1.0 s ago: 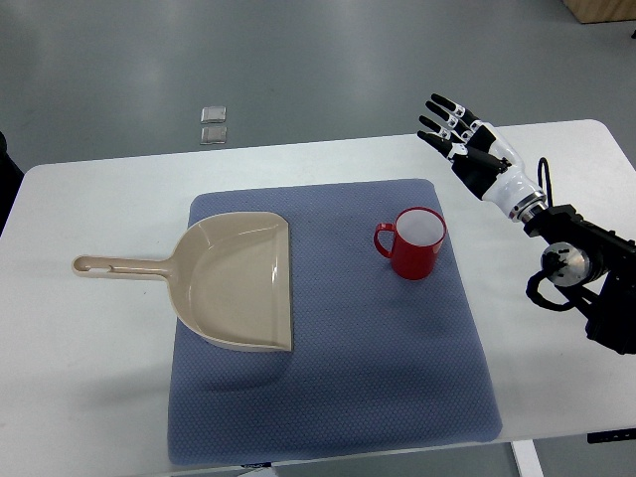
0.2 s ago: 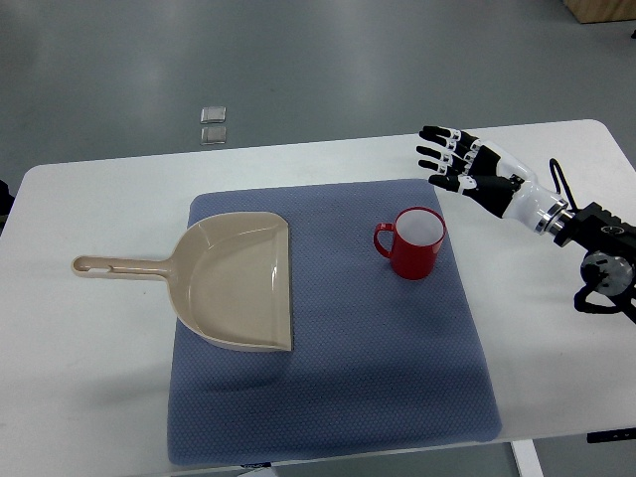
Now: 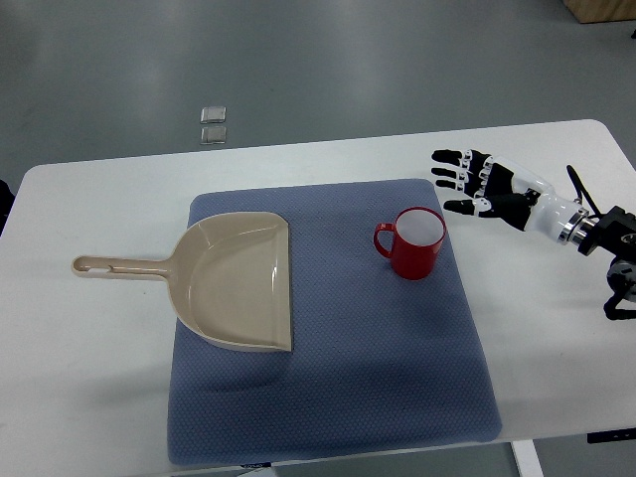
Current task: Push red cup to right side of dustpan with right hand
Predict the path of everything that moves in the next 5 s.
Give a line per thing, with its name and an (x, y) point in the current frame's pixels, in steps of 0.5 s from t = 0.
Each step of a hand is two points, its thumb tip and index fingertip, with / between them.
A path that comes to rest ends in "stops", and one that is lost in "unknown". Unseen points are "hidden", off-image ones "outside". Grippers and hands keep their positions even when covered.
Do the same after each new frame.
red cup: (415, 243) (415, 243) (415, 243) (415, 243) (415, 243) (403, 247) (375, 253) (339, 260) (319, 270) stops
right robot hand: (444, 206)/(436, 183) (452, 232)/(444, 206) (441, 246)/(435, 219) (427, 251)/(424, 221) (414, 255)/(413, 224) (389, 261)/(390, 228) (357, 266)/(359, 231) (319, 271)/(319, 228) (297, 284)/(297, 239) (290, 283)/(290, 238) (318, 261)/(317, 222)

